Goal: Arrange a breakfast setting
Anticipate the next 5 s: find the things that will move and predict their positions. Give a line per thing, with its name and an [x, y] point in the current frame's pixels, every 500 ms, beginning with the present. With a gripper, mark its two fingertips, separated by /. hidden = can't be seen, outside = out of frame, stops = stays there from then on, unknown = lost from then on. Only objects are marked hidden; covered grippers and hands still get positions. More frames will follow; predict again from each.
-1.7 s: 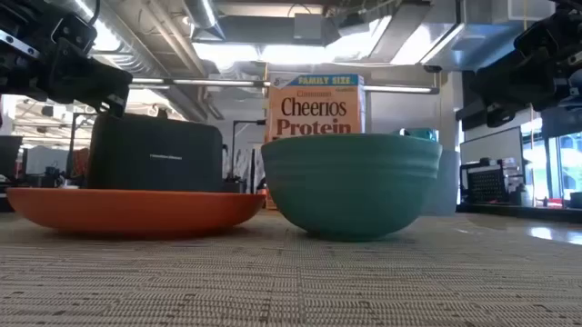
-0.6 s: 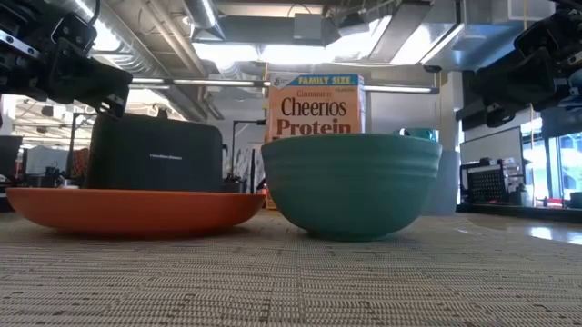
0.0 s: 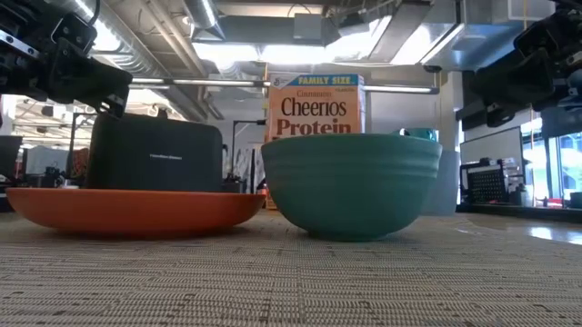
Cheerios Protein cereal box: [315, 142] [315, 142] [315, 142] [315, 142] [315, 142] [315, 142] [315, 142] [315, 142] [316, 143] [309, 102] [303, 62]
robot's left gripper: [130, 78]/[130, 78] [130, 79]/[130, 79] [139, 85]/[139, 85] [139, 6]/[139, 6] outside [186, 21]/[185, 12] [219, 46]/[229, 25] [228, 71]/[242, 52] [227, 72]/[241, 58] [229, 71]/[242, 55] [247, 29]/[252, 8]
robot's right gripper: [467, 87]/[467, 87] [448, 76]/[448, 76] [448, 77]/[448, 77] [457, 36]/[454, 49] [430, 2]/[429, 21] [382, 32]/[388, 41] [369, 74]/[378, 86] [349, 99]/[357, 112] [344, 111]/[346, 115] [346, 53]/[346, 54] outside

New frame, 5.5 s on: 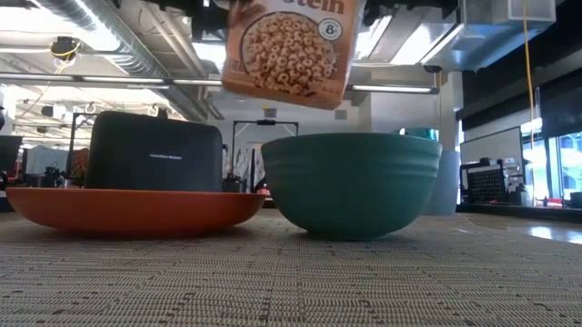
Cheerios Protein cereal box: [296, 22] [292, 13] [287, 4] [286, 10] [289, 20] [283, 37] [257, 66] [259, 70] [256, 66] [254, 62] [256, 60]
robot's left gripper: [247, 20]/outside [261, 25]/[261, 0] [261, 17]/[260, 3] [239, 31]/[237, 24] [221, 3]/[215, 4] [234, 36]/[227, 42] [211, 59]/[201, 65] [234, 70]/[224, 77] [248, 62]/[239, 70] [255, 56]/[245, 65] [259, 52]/[250, 61]

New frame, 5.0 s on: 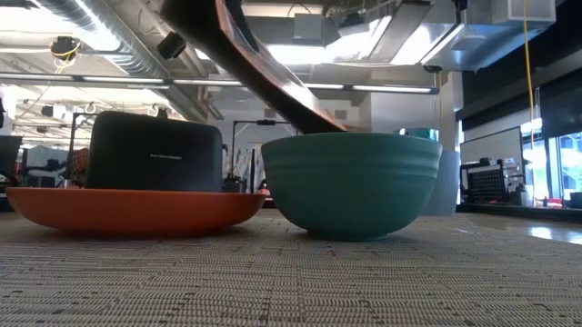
Cheerios Protein cereal box: [256, 60] [258, 58] [258, 58] [261, 55] [262, 54] [266, 52] [270, 52] [270, 55] [279, 59] [289, 51] [298, 40]
robot's left gripper: [259, 52]/[250, 61] [261, 49]/[252, 58] [263, 46]/[254, 56] [265, 43]/[256, 52] [265, 42]/[257, 51] [266, 39]/[258, 49] [266, 42]/[258, 52] [262, 48]/[253, 57] [261, 50]/[252, 59] [253, 59]/[243, 67] [250, 58]/[241, 65]

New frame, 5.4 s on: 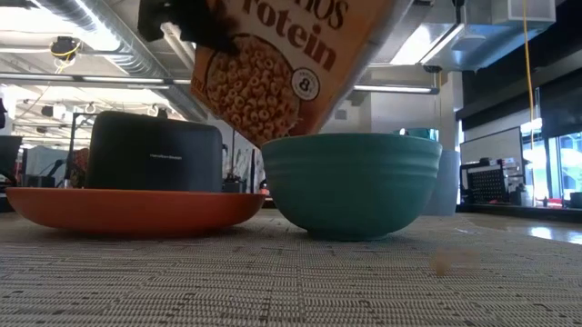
Cheerios Protein cereal box: [305, 32] [305, 7] [307, 0] [311, 12] [316, 27] [311, 52] [307, 96] [299, 124] [305, 133] [310, 136] [308, 137]
single cereal ring: [445, 263] [302, 275] [271, 279] stops
robot's left gripper: [248, 50]/[239, 53] [263, 17]/[255, 15] outside outside [286, 37]/[285, 30] [278, 19]/outside [282, 62]/[284, 51] [283, 92]/[287, 85] [285, 101]/[289, 94] [290, 92]/[294, 86] [294, 84]/[298, 78]
robot's right gripper: outside outside outside outside outside outside [323, 51]/[323, 51] [322, 92]/[323, 93] [324, 91]/[326, 95] [332, 104]/[336, 110] [335, 89]/[341, 97]

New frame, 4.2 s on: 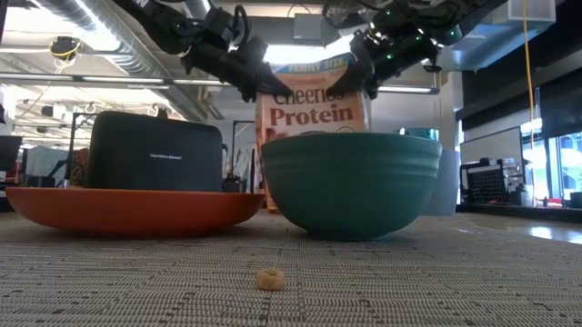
Cheerios Protein cereal box: [313, 134] [308, 137] [307, 137] [296, 137] [291, 136] stops
robot's left gripper: [287, 99]/[291, 93] [292, 90]/[297, 84] [289, 72]/[293, 67] [283, 48]/[287, 42] outside outside outside [190, 43]/[203, 33] [163, 92]/[171, 89] [147, 111]/[152, 110] [146, 112]/[151, 111]
robot's right gripper: [327, 93]/[330, 97] [333, 99]/[338, 105] [337, 80]/[343, 89] [346, 46]/[352, 57] [363, 4]/[367, 24] outside/[365, 18] outside/[378, 12] outside outside outside outside/[385, 3]

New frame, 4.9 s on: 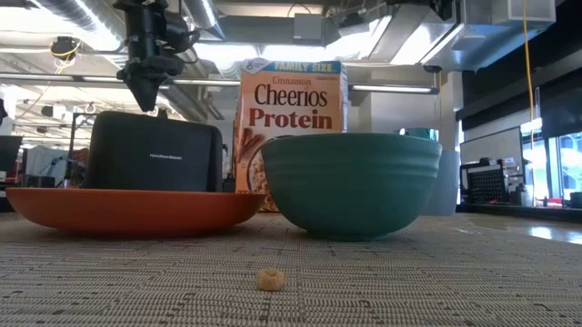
bagel half: hidden hidden hidden hidden [157, 62] [174, 48] [180, 94] [151, 155] hidden hidden hidden
robot's left gripper: [146, 112]/[151, 111] [141, 122]/[146, 121] [148, 122]/[150, 122] [148, 107]/[149, 106] [160, 36]/[161, 34] [166, 23]/[166, 19] [177, 68]/[177, 61] [145, 141]/[145, 135] [148, 162]/[151, 150] [228, 74]/[233, 52] [241, 60]/[249, 42]
robot's right gripper: outside/[385, 3] outside/[385, 3] outside/[385, 3] outside/[385, 3] outside/[385, 5] [376, 1]/[380, 11] [376, 3]/[379, 13] [376, 3]/[379, 13] [376, 6]/[381, 18] [405, 50]/[417, 63] [484, 58]/[497, 70]

